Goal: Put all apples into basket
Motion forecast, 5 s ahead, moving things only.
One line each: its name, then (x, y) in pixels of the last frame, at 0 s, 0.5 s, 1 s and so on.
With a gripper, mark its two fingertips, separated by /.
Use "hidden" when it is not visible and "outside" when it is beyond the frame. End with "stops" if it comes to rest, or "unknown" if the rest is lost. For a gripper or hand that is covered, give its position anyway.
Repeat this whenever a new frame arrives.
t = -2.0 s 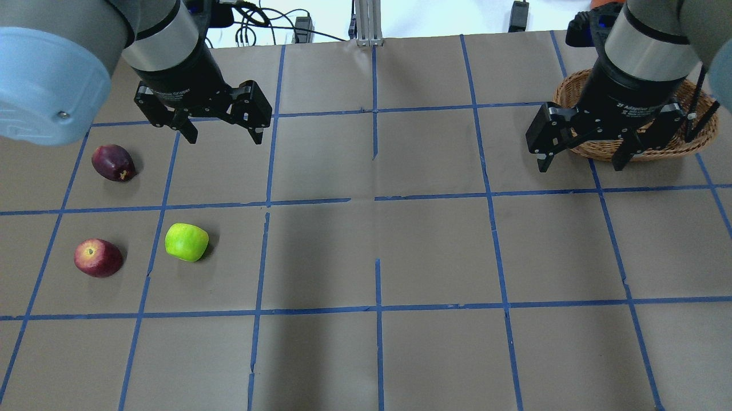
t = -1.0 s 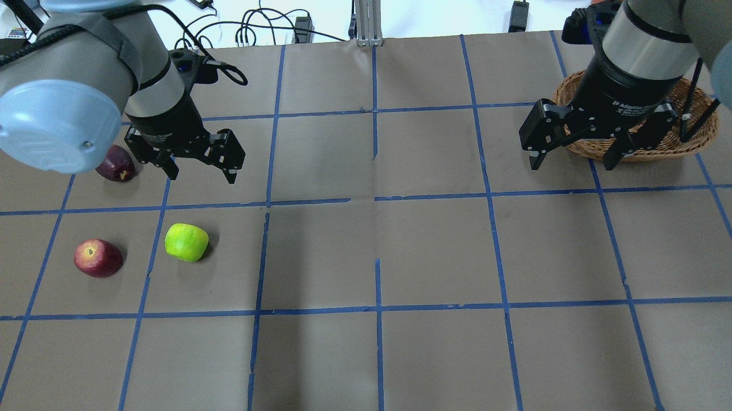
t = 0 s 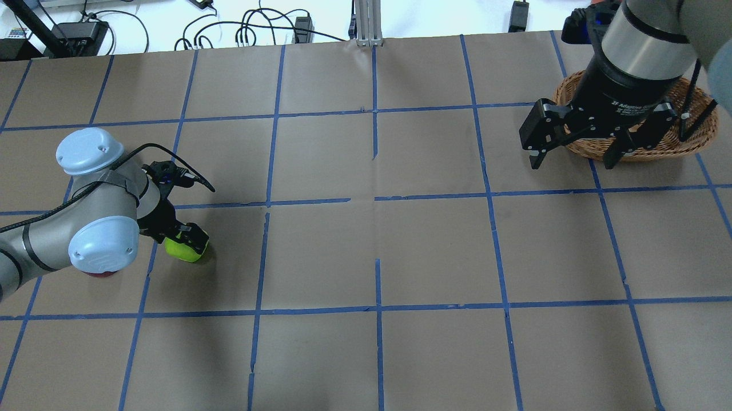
green apple: (186, 242) (186, 228) (227, 203) (322, 189) (368, 194) (373, 190) (373, 190) (373, 190) (373, 190) (373, 191) (389, 167)
robot's left gripper: (165, 239)/(201, 249) (171, 236)/(204, 243) (208, 202)/(243, 199) (309, 196)/(343, 185) (355, 205)/(386, 190) (349, 191)/(387, 174) (258, 163)/(303, 151) (141, 167)/(187, 168) (68, 202)/(109, 208) (71, 248)/(109, 255) (84, 256)/(118, 263)
robot's right gripper: (535, 164)/(602, 164) (535, 163)/(601, 163) (537, 158)/(604, 159) (542, 145)/(607, 146) (534, 134)/(592, 135) (514, 128)/(566, 130) (443, 145)/(490, 142) (369, 173)/(412, 166) (354, 192)/(394, 185) (353, 194)/(392, 188) (361, 180)/(395, 175)

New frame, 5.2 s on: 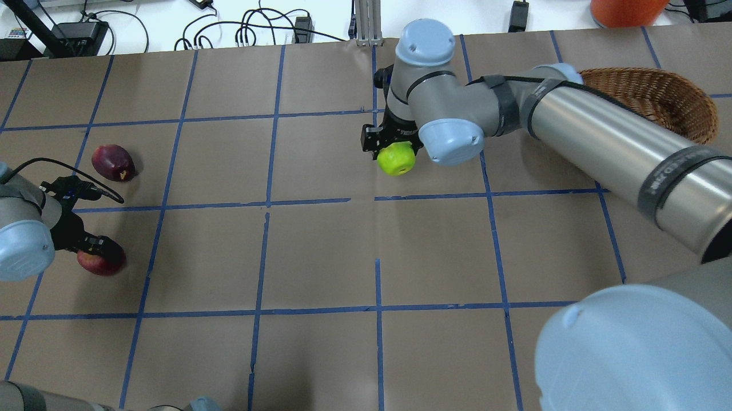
green apple: (396, 156) (535, 107) (657, 101) (680, 112) (682, 118) (683, 120) (684, 120) (684, 120) (684, 120) (684, 120) hidden
red apple: (102, 256) (149, 210) (243, 178) (339, 188) (371, 194) (373, 194) (373, 194) (373, 194) (373, 194) (373, 194) (398, 167)
robot's left gripper: (88, 253)/(119, 259) (124, 203)/(157, 204) (226, 179)/(260, 172) (331, 193)/(361, 178) (357, 201)/(387, 184) (331, 158)/(368, 136) (220, 118)/(262, 108) (117, 125)/(155, 127) (87, 140)/(124, 141) (89, 155)/(126, 151) (92, 164)/(128, 159)
robot's right gripper: (377, 158)/(412, 155) (525, 91)/(567, 90) (636, 100)/(678, 96) (659, 112)/(700, 107) (660, 109)/(702, 104) (647, 92)/(694, 85) (511, 91)/(556, 87) (391, 147)/(436, 151) (360, 183)/(402, 189) (352, 195)/(392, 201) (366, 180)/(397, 185)

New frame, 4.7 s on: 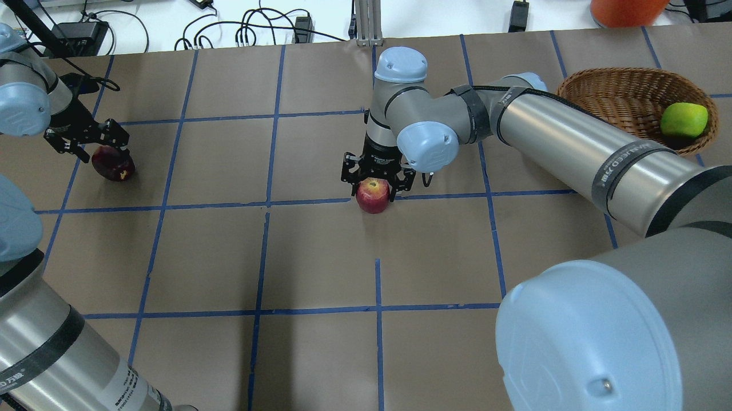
red apple: (373, 194) (421, 141) (550, 92) (622, 99) (644, 115) (642, 120) stops
dark purple-red apple: (113, 162) (113, 162) (109, 160) (145, 144) (229, 140) (315, 163) (355, 187) (363, 196) (364, 209) (367, 201) (365, 200)
robot's left gripper: (89, 160)/(126, 155) (93, 165)/(129, 160) (91, 161)/(125, 156) (118, 146)/(154, 139) (208, 148)/(244, 132) (299, 170)/(332, 150) (335, 196)/(367, 177) (351, 199)/(385, 179) (305, 189)/(353, 180) (217, 188)/(276, 184) (159, 170)/(222, 165)
robot's right gripper: (355, 193)/(392, 198) (393, 146)/(427, 152) (526, 93)/(564, 95) (610, 100)/(646, 96) (627, 117)/(661, 113) (625, 125)/(659, 121) (627, 117)/(670, 112) (578, 96)/(621, 95) (503, 101)/(547, 100) (430, 118)/(475, 122) (365, 161)/(406, 167)

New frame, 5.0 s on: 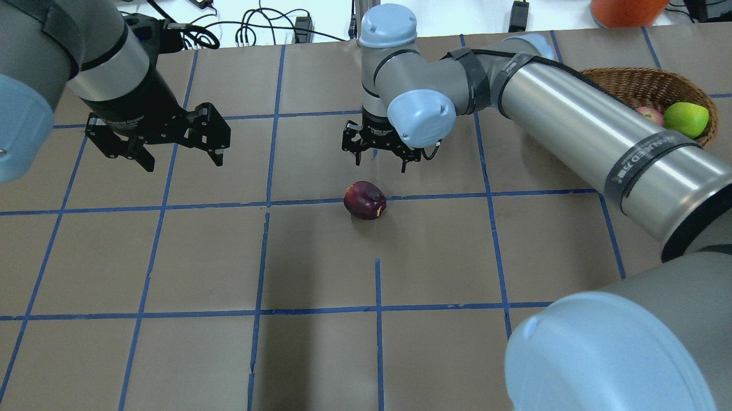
dark purple-red apple: (365, 200) (365, 200) (365, 200) (369, 201) (371, 200) (373, 198) (376, 194) (401, 170) (502, 120) (580, 101) (616, 105)
robot's left gripper: (158, 167)/(220, 162) (153, 129)/(213, 123) (181, 135)/(240, 133) (183, 149)/(242, 147) (182, 155)/(241, 153) (181, 155)/(240, 154) (180, 155)/(240, 154) (179, 156)/(239, 154) (182, 152)/(241, 150) stops
robot's right gripper: (362, 163)/(404, 169) (331, 188)/(373, 194) (328, 197)/(370, 196) (339, 203)/(380, 196) (344, 202)/(384, 193) (348, 198)/(387, 187) (359, 200)/(397, 188) (377, 187)/(406, 178) (479, 115)/(513, 111) (604, 96)/(639, 91) (602, 107)/(635, 101)

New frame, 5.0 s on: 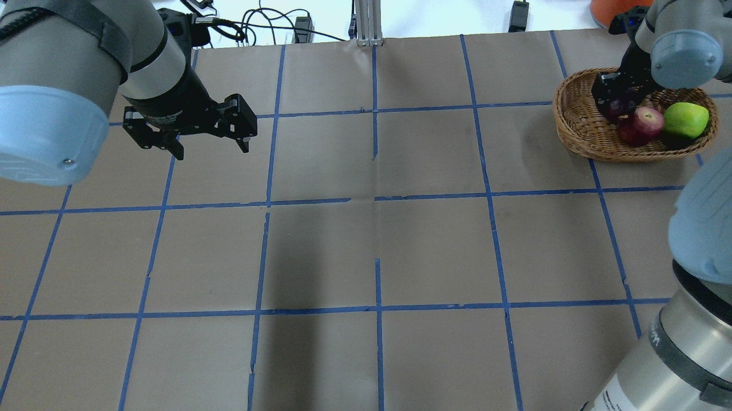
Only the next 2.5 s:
dark purple-red apple: (618, 105) (610, 114) (607, 118) (606, 118) (606, 118) hidden
robot's right gripper: (602, 107)/(635, 102) (595, 100)/(639, 96) (609, 95)/(663, 96) (579, 110)/(643, 114) (532, 147)/(598, 148) (508, 150)/(572, 153)

